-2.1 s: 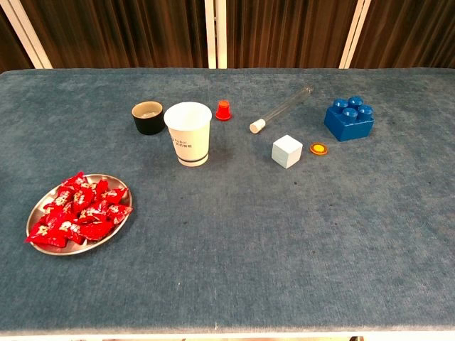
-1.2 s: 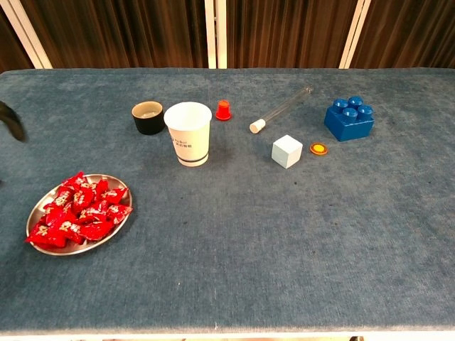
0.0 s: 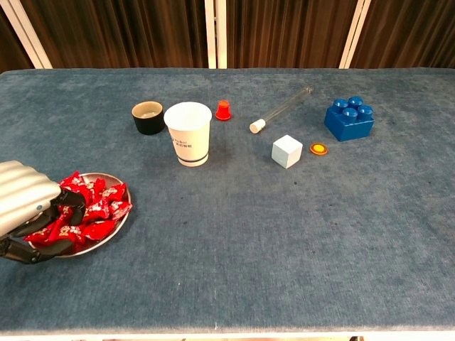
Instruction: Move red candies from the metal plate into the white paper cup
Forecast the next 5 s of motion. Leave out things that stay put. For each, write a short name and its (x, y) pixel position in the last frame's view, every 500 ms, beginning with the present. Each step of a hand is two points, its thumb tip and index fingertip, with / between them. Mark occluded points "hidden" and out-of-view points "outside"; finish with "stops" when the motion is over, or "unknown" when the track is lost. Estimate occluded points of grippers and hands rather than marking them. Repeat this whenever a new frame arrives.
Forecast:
red candy: (69, 234) (95, 135) (160, 91) (179, 104) hidden hidden hidden hidden hidden hidden hidden
red candy: (83, 196) (81, 197) (81, 197) (81, 197) (81, 197) (81, 197) (80, 197) (75, 194) (93, 155) (146, 102) (176, 97)
red candy: (43, 234) (46, 236) (46, 236) (46, 236) (46, 236) (46, 236) (46, 236) (48, 238) stops
red candy: (97, 189) (97, 190) (97, 190) (97, 190) (97, 190) (97, 190) (97, 191) (92, 194) (88, 196) stops
left robot hand: (70, 243)/(75, 222) (96, 145)/(101, 124) (162, 96)/(164, 80) (174, 105)/(177, 87) (127, 113)/(141, 76) (79, 188)/(91, 160) (82, 208)/(88, 183) (84, 203)/(83, 186) (106, 159)/(97, 148) (159, 104)/(150, 93) (192, 101)/(185, 89)

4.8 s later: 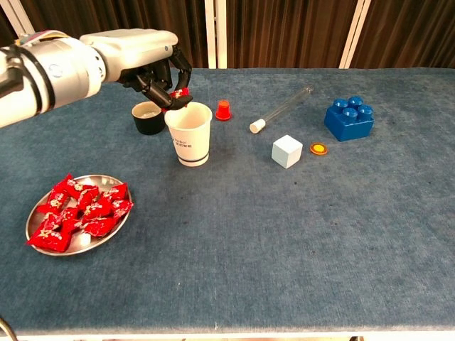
red candy: (72, 187) (72, 187) (72, 187) (72, 187) (72, 187) (71, 189) (112, 115) (163, 97) (185, 119) (190, 129) (190, 129)
red candy: (54, 202) (54, 202) (54, 202) (54, 202) (54, 202) (45, 203) (50, 204) stops
left robot hand: (190, 98)/(180, 88) (194, 106)/(193, 91) (120, 103)/(129, 81) (79, 173)/(90, 151) (73, 190)/(84, 169) (72, 198)/(72, 182) (113, 124)/(111, 106) (163, 104)/(162, 87) (173, 107)/(183, 82) (110, 112)/(128, 80) (35, 215)/(59, 181)

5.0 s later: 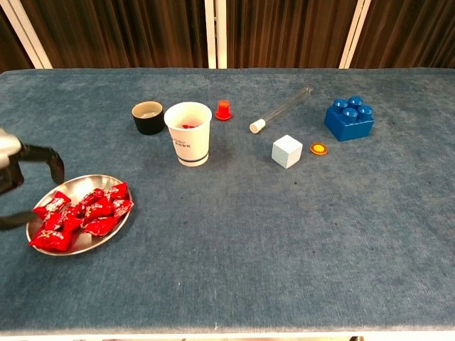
red candy: (51, 240) (53, 241) (57, 235) (62, 234) (66, 232) (68, 204) (129, 117) (174, 98) (190, 128) stops
red candy: (71, 219) (71, 219) (74, 212) stops
red candy: (52, 205) (52, 205) (64, 196) (68, 195) stops
red candy: (52, 222) (52, 222) (51, 215) (52, 213) stops
left robot hand: (35, 215)/(59, 181) (45, 255)/(68, 224) (42, 250)/(61, 222) (43, 248)/(60, 223) (53, 244)/(66, 220) (64, 214)/(70, 194) (125, 126)/(127, 108) (172, 105)/(172, 90) (175, 115)/(187, 86) (124, 128)/(142, 92) (76, 201)/(90, 175)

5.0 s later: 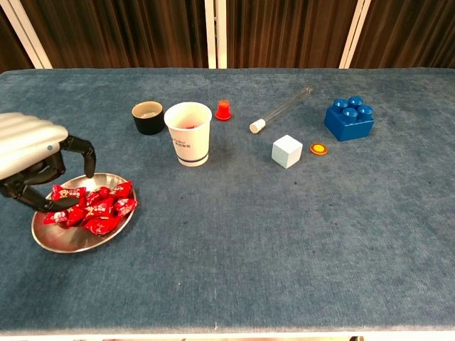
red candy: (75, 211) (76, 210) (77, 212) (90, 173) (123, 130) (171, 100) (183, 113) (183, 126) stops
left robot hand: (76, 201)/(90, 175) (67, 215)/(78, 190) (69, 220)/(76, 198) (82, 180)/(88, 160) (116, 136)/(121, 117) (166, 105)/(168, 88) (173, 108)/(179, 86) (130, 114)/(142, 84) (56, 162)/(69, 137) (58, 196)/(72, 171) (63, 197)/(70, 179)

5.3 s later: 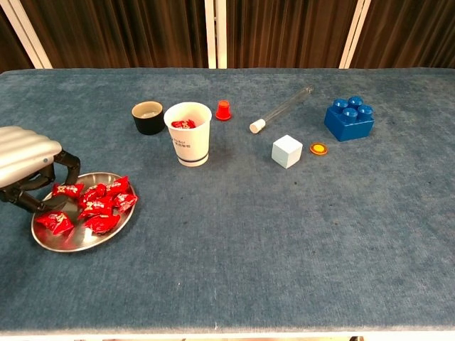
red candy: (68, 190) (115, 107) (162, 96) (188, 114) (193, 127) stops
red candy: (55, 222) (55, 222) (55, 222) (55, 222) (55, 222) (55, 222) (56, 222) (60, 208) (102, 141) (170, 96) (191, 111)
left robot hand: (65, 198)/(70, 184) (114, 114)/(115, 100) (160, 103)/(161, 90) (156, 108)/(165, 85) (96, 143)/(112, 110) (49, 205)/(67, 176) (50, 232)/(66, 207) (57, 216)/(69, 198) (102, 148)/(109, 132) (171, 102)/(174, 88) (187, 100)/(194, 83)

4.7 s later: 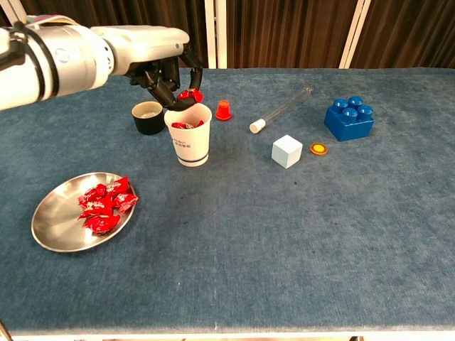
red candy: (190, 96) (192, 121) stops
red candy: (97, 207) (97, 207) (97, 207) (97, 207) (96, 207) (95, 207) (95, 206) (130, 108) (175, 92) (181, 111) (178, 119)
red candy: (92, 194) (92, 194) (92, 194) (92, 194) (87, 196) (78, 196) (83, 192) stops
left robot hand: (193, 101)/(193, 88) (183, 100)/(194, 80) (91, 139)/(108, 110) (84, 195)/(102, 165) (87, 218)/(103, 189) (86, 221)/(94, 200) (93, 215)/(92, 198) (127, 117)/(127, 99) (172, 98)/(171, 84) (176, 109)/(186, 88) (82, 93)/(95, 57)

